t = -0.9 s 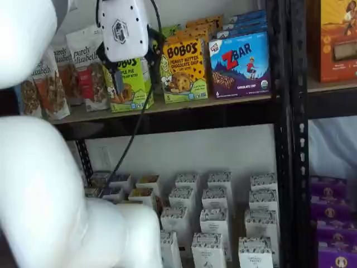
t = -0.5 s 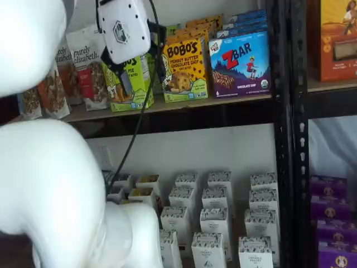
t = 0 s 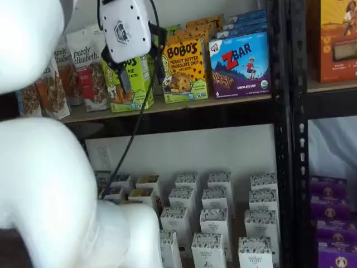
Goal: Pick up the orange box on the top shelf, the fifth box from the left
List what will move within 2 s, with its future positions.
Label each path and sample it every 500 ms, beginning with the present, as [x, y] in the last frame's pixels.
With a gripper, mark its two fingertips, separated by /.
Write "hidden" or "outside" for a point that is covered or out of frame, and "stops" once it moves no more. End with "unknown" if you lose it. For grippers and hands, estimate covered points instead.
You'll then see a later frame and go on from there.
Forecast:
gripper: [131, 88]/[162, 80] [140, 76]/[171, 67] [146, 60]/[175, 53] [149, 54]/[177, 47] [149, 50]/[176, 44]

